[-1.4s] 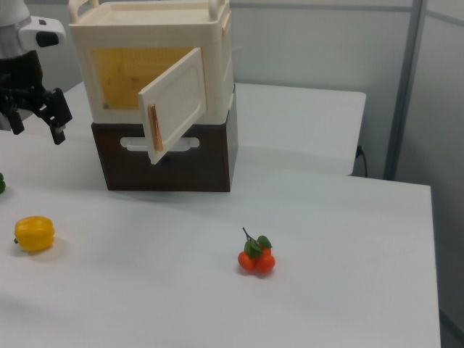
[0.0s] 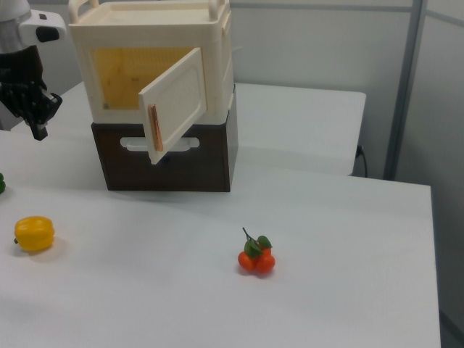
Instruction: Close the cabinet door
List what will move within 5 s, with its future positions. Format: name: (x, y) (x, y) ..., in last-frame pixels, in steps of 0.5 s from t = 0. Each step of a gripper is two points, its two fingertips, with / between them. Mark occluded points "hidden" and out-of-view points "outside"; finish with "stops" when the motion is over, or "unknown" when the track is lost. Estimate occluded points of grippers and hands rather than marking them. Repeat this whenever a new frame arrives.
cream cabinet door with copper handle: (175, 102) (175, 102) (175, 102) (175, 102) (175, 102) (172, 101) (162, 98) (153, 94) (151, 91) (149, 87) (148, 83)
gripper: (43, 138)/(42, 138) (60, 123)/(60, 123) (109, 106)/(108, 106) (150, 94)/(150, 94) (174, 100)/(173, 99) (160, 107)/(160, 107) (140, 109)/(139, 109) (132, 99)/(131, 99) (127, 91)/(126, 91) (130, 83)/(129, 83) (127, 76)/(126, 75)

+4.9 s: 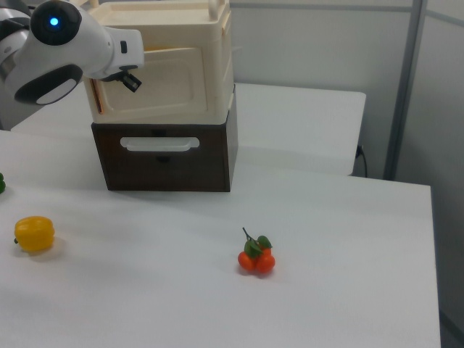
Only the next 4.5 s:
gripper: (126, 78)/(126, 78) (124, 75)/(124, 75) (128, 76)/(128, 76) (129, 71)/(129, 71) (129, 70)/(128, 69) (110, 91)/(108, 90) (109, 138)/(85, 122) (74, 137)/(42, 116) (33, 130)/(5, 113) (63, 142)/(26, 135)

